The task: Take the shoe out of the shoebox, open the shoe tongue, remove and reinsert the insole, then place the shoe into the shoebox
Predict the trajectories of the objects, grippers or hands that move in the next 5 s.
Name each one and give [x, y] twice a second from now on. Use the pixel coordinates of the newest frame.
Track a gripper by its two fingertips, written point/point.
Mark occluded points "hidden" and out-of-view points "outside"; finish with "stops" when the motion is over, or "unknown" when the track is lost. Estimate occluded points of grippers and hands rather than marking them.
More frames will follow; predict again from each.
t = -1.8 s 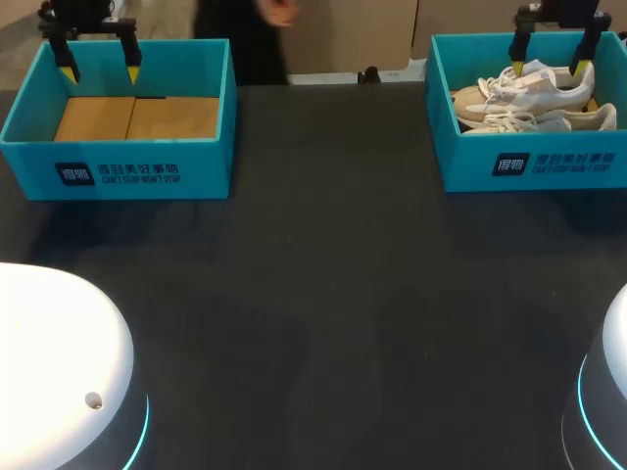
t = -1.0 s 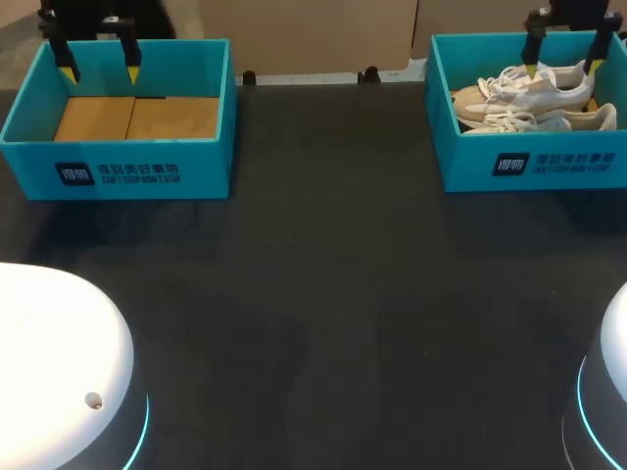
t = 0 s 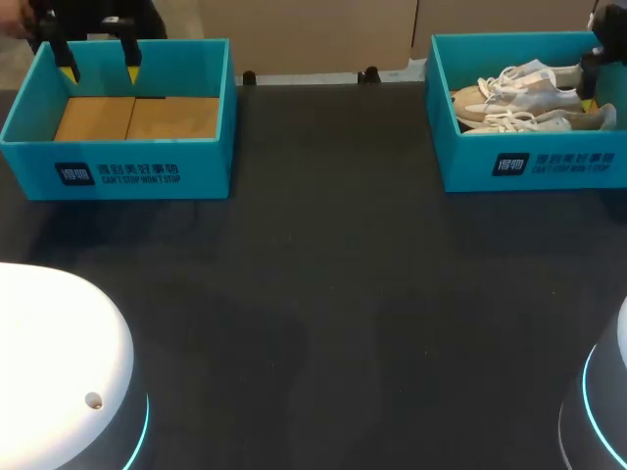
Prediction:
white sneaker: [537, 137] [537, 137] [537, 137] [537, 137] [537, 136] [538, 123] [546, 91] [547, 71] [526, 71] [492, 105] [456, 165]
robot's right gripper: [588, 112]/outside [586, 121]/outside [581, 135]/[624, 128] [580, 143]/[620, 140] [593, 147]/[610, 146] [601, 135]/[610, 135] [624, 92]/outside outside [619, 59]/outside [579, 105]/[591, 104] [552, 171]/[564, 172]

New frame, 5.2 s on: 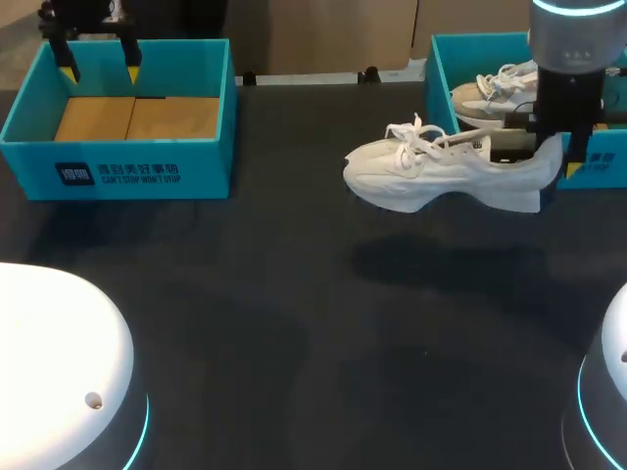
white sneaker: [452, 170] [421, 209] [366, 285] [343, 302] [320, 319] [305, 330] [302, 338] stops
robot's right gripper: [550, 175]/[563, 175] [520, 212]/[532, 212] [465, 288]/[477, 288] [455, 290]/[466, 290] [421, 318]/[431, 318] [398, 329]/[409, 328] [396, 337]/[406, 337] [397, 343]/[407, 343] [381, 337]/[415, 337] [368, 306]/[423, 298] [388, 300]/[439, 291]

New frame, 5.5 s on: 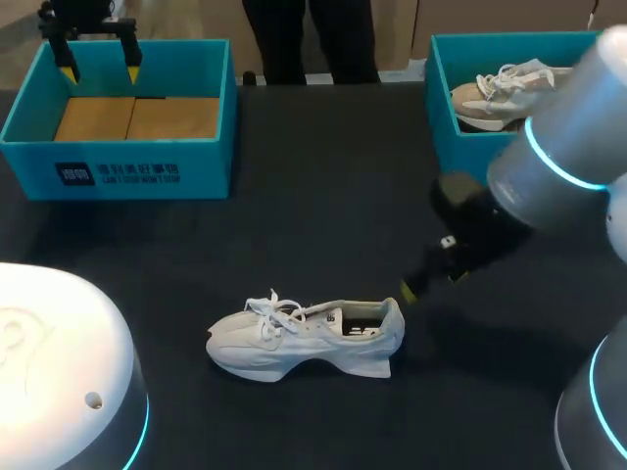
robot's right gripper: [408, 298]/[447, 279] [420, 307]/[446, 282] [419, 323]/[440, 292] [433, 331]/[447, 293] [462, 338]/[461, 293] [475, 347]/[474, 301] [456, 355]/[454, 309] [443, 355]/[443, 310] [406, 359]/[409, 314] [383, 362]/[383, 317] [367, 361]/[366, 318]

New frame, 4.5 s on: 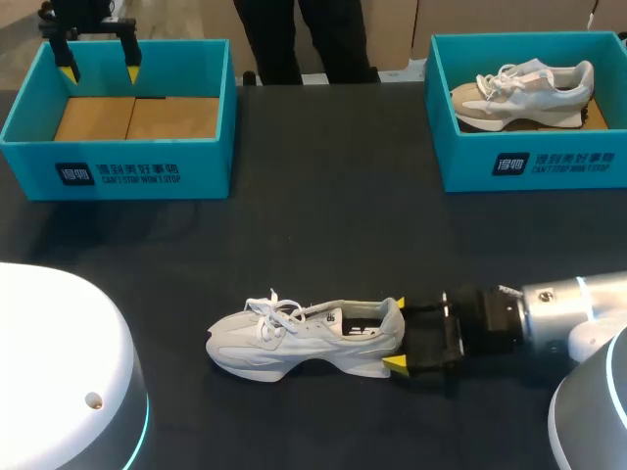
robot's left gripper: [81, 80]/[132, 79] [81, 80]/[132, 79] [81, 80]/[132, 79] [81, 80]/[132, 79] [98, 84]/[151, 82] [121, 127]/[175, 121] [126, 139]/[180, 130] [167, 192]/[223, 181] [168, 195]/[225, 184] [209, 247]/[267, 242] [256, 268]/[314, 269]
robot's right gripper: [383, 362]/[383, 317] [367, 361]/[366, 318] [357, 362]/[357, 318] [352, 359]/[350, 319] stops

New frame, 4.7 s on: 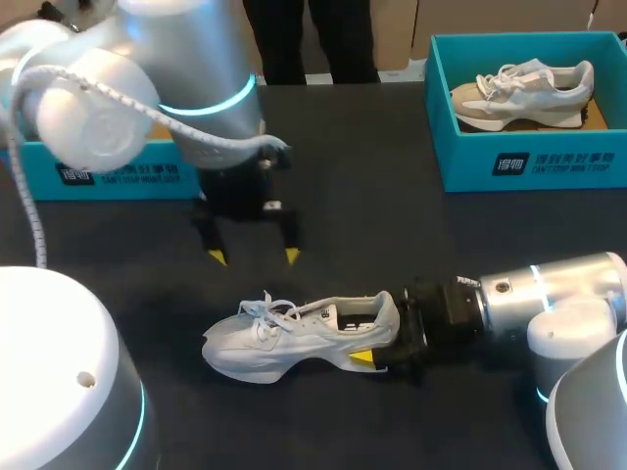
robot's left gripper: [231, 259]/[289, 257] [261, 266]/[320, 268] [280, 298]/[338, 301] [294, 306]/[351, 311] [295, 311]/[350, 320] [288, 318]/[342, 328] [282, 322]/[335, 333] [281, 316]/[335, 326] [294, 312]/[321, 316] [290, 312]/[332, 319] [295, 313]/[338, 323]

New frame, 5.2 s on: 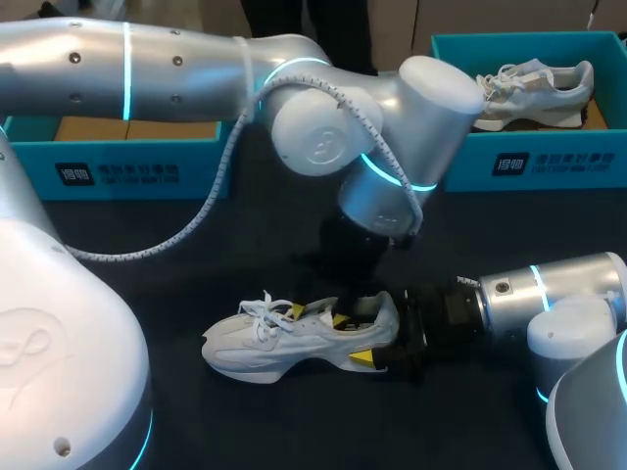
robot's left gripper: [298, 316]/[327, 322] [311, 316]/[314, 317] [300, 309]/[303, 310] [265, 314]/[268, 314] [243, 332]/[246, 331] [226, 337]/[239, 333] [218, 309]/[256, 297] [243, 270]/[256, 270] [274, 267]/[274, 268] [303, 265]/[304, 266] [314, 271]/[314, 272]

